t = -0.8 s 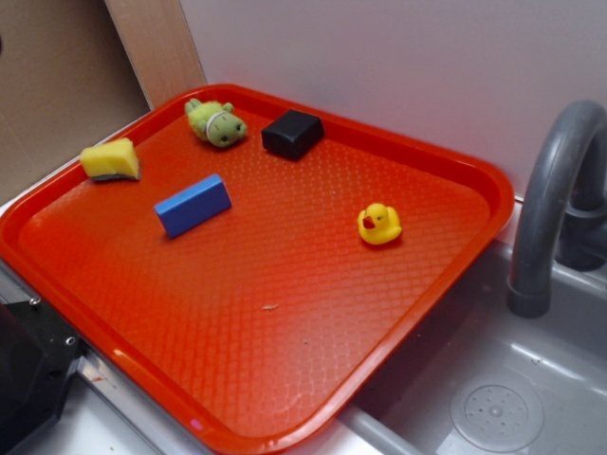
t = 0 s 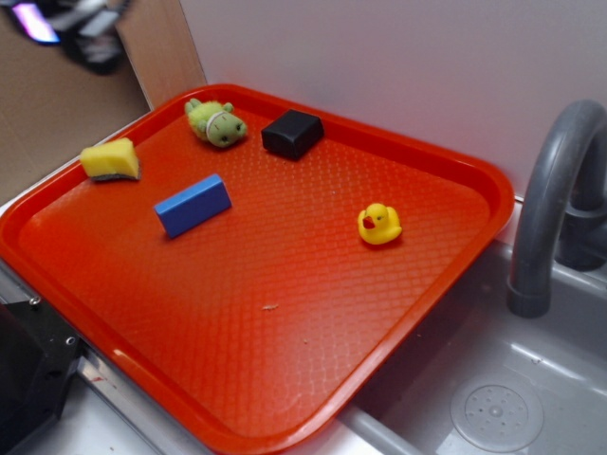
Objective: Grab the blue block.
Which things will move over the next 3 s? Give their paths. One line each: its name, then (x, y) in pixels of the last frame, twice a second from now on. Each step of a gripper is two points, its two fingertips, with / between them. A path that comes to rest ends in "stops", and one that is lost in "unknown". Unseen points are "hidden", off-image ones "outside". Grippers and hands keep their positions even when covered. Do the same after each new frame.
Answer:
blue rectangular block: (193, 206) (193, 206) (193, 206) (193, 207) (182, 192) (164, 156) (142, 92)
black robot gripper: (43, 45)/(106, 70) (176, 112)/(232, 147) (183, 170)/(232, 209) (184, 199)/(226, 237) (176, 187)/(214, 218) (160, 148)/(197, 175) (138, 78)/(183, 105)

